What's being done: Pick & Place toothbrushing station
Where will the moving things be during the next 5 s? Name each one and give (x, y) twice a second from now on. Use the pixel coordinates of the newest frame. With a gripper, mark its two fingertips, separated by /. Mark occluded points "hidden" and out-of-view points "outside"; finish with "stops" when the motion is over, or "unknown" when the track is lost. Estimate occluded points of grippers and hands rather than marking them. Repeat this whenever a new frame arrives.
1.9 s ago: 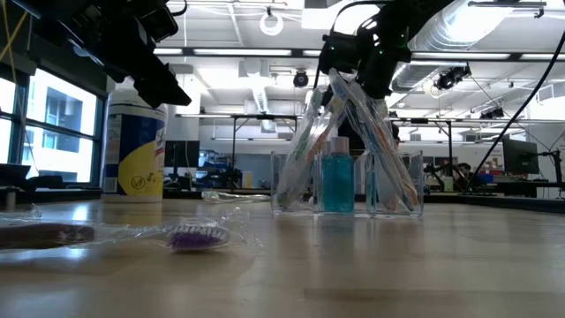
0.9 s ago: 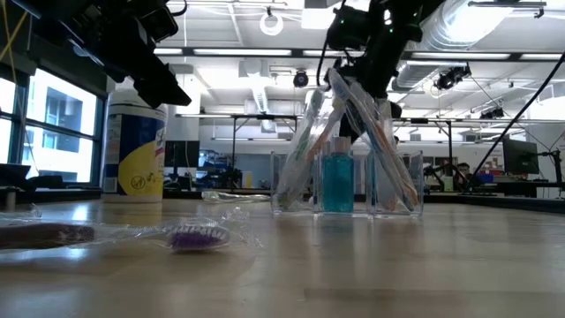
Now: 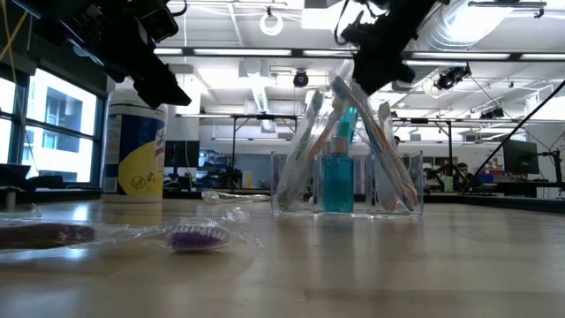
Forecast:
small blue mouthwash bottle: (348, 123) (356, 52) (341, 35) (327, 17) (323, 28) (336, 80) (355, 102) (361, 123) (363, 148) (364, 173) (363, 178)
robot's left gripper: (188, 102)/(173, 82) (188, 105)/(173, 86) (209, 84)/(194, 67) (213, 92)/(198, 76) (212, 97)/(194, 81) (203, 100)/(182, 82) (203, 101)/(182, 83) (203, 101)/(182, 82) (202, 102)/(181, 84) (200, 105)/(179, 86) (201, 94)/(180, 75)
robot's right gripper: (350, 99)/(355, 102) (367, 30)/(371, 34) outside outside outside (345, 46)/(349, 54) (360, 64)/(365, 70) (367, 79)/(373, 84) (362, 120)/(370, 123) (352, 115)/(370, 125) (343, 48)/(356, 73)

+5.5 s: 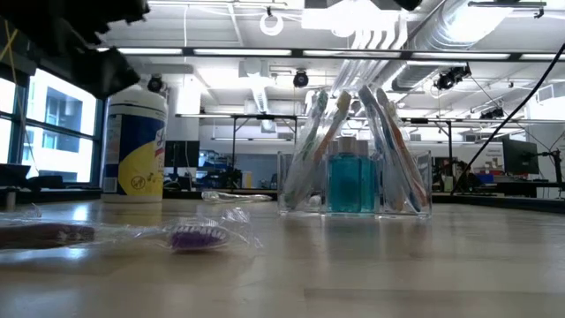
wrapped purple toothbrush: (108, 236) (108, 236) (108, 236) (108, 233) (108, 231) (109, 231) (110, 230) (124, 151) hidden hidden hidden
robot's left gripper: (103, 96)/(61, 58) outside (39, 129)/outside (57, 189)/outside (93, 191)/(36, 186) (70, 246)/(7, 268) (36, 262)/(30, 264) (103, 152)/(103, 152) outside outside outside

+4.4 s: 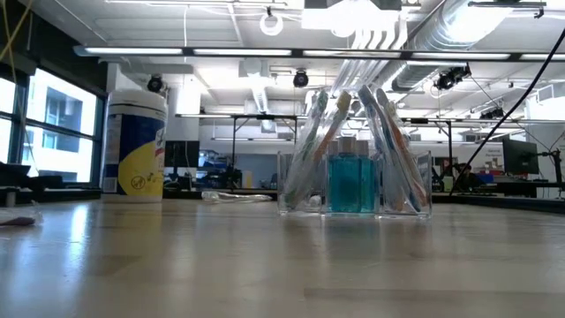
wrapped purple toothbrush: hidden hidden hidden hidden hidden hidden hidden (423, 11) (417, 39) (406, 85) (396, 132)
robot's left gripper: outside outside outside outside outside outside outside outside (281, 9)/outside (266, 17)/outside (256, 34)/(254, 18)
robot's right gripper: outside outside outside outside outside outside outside outside outside (383, 48)/(383, 48) (374, 96)/(374, 96)

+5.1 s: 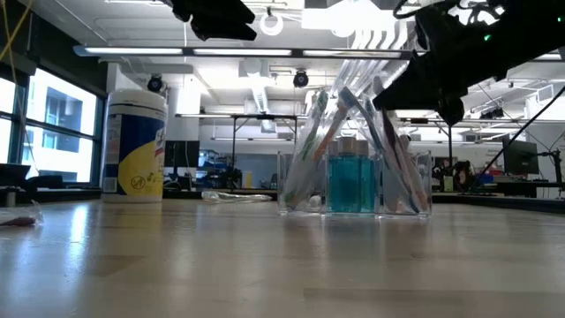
robot's left gripper: (255, 37)/(253, 21) (244, 53)/(242, 38) (229, 48)/(224, 26) (132, 42)/outside outside outside outside outside outside outside outside
robot's right gripper: (374, 103)/(374, 104) (369, 104)/(373, 111) (373, 72)/(377, 87) (394, 9)/(391, 27) (398, 1)/(393, 19) outside/(393, 16) outside/(394, 11) outside/(394, 9) outside/(394, 9) outside outside

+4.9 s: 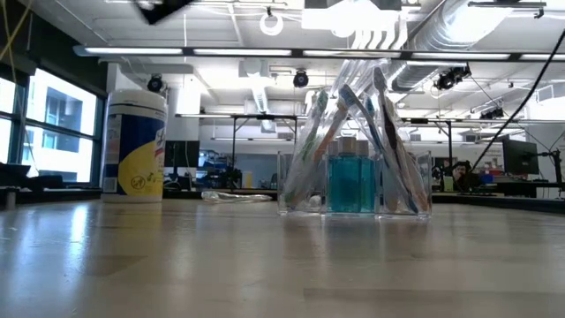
wrapped maroon and white toothbrush: hidden hidden hidden hidden hidden (348, 2) (347, 5) (346, 7) (344, 6) (336, 9) (337, 10)
robot's left gripper: outside outside outside outside outside outside (274, 19)/outside (273, 10)/outside outside outside outside

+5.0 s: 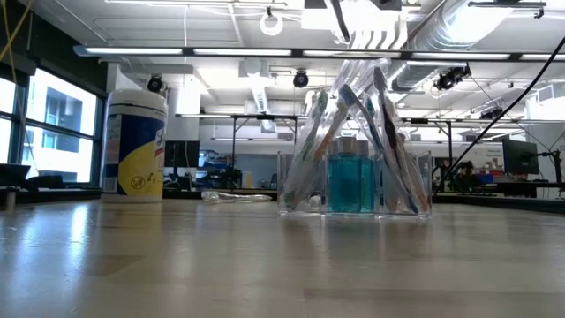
wrapped maroon and white toothbrush: (337, 10) (337, 11) (336, 11) (305, 26) (301, 55) (306, 101) (309, 133) (312, 139) (318, 138) stops
robot's left gripper: outside outside outside outside (309, 53)/(309, 52) (321, 87)/(322, 85) (322, 121)/(322, 120) (313, 134)/(320, 124) (294, 117)/(302, 100) (244, 107)/(254, 104) (240, 147)/(252, 144)

